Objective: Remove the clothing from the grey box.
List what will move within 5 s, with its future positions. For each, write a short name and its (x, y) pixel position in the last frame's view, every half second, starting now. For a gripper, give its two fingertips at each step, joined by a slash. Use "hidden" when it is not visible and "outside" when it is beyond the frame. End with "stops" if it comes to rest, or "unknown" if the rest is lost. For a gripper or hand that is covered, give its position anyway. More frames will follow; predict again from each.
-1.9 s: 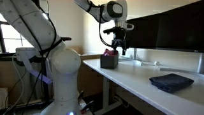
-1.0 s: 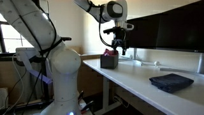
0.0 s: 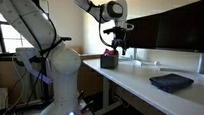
gripper: (124, 55)/(115, 54) (124, 55)/(115, 54) (124, 54)/(116, 54) (124, 49)/(116, 49) (123, 47)/(116, 48) (119, 49)/(111, 49) (113, 52)/(105, 52) (112, 55)/(104, 55) (113, 56)/(105, 56) (116, 57)/(108, 58) (118, 57)/(110, 58)

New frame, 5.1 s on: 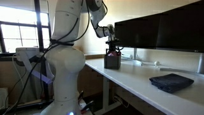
plain pink garment: (114, 56) (114, 56) (114, 56) (110, 54) (112, 49) (115, 44) (122, 37) (128, 35) (132, 40) (134, 49) (132, 56)
gripper: (118, 57)/(110, 58) (117, 58)/(112, 58) (113, 57)/(111, 57) (109, 55)/(108, 55) (111, 50)/(109, 50) (116, 41)/(114, 41) (122, 34)/(121, 34) (127, 32)/(125, 32) (130, 35)/(129, 35) (132, 44)/(130, 44) (130, 51)/(128, 51)

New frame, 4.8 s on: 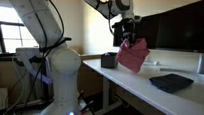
plain pink garment: (133, 55) (131, 59) (129, 66) (125, 70) stops
gripper: (131, 49)/(129, 49) (129, 53)/(128, 53) (131, 55)/(127, 56) (136, 54)/(128, 54) (139, 50)/(130, 51) (135, 43)/(126, 44) (127, 40)/(118, 42) (120, 44)/(113, 46) (116, 48)/(109, 49) (114, 53)/(107, 53) (113, 56)/(106, 56)

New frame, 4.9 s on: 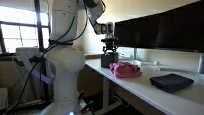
pink floral garment: (109, 60) (109, 60) (109, 60) (109, 60) (109, 60) (110, 59) (111, 56) (113, 53) (115, 49) (121, 42) (129, 38)
gripper: (113, 56)/(106, 56) (113, 58)/(106, 58) (114, 59)/(106, 59) (113, 60)/(106, 60) (111, 61)/(108, 61) (110, 60)/(109, 60) (111, 57)/(110, 57) (113, 50)/(112, 50) (116, 44)/(114, 44) (121, 37)/(120, 38) (129, 31)/(127, 32)

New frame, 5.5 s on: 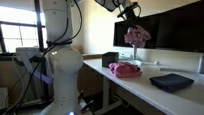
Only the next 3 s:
pink floral garment: (137, 36) (142, 42) (143, 48) (141, 55) (142, 61) (142, 67) (142, 73)
gripper: (137, 30)/(135, 30) (143, 34)/(141, 35) (144, 39)/(142, 40) (142, 43)/(140, 44) (144, 47)/(141, 48) (148, 42)/(140, 46) (148, 39)/(138, 43)

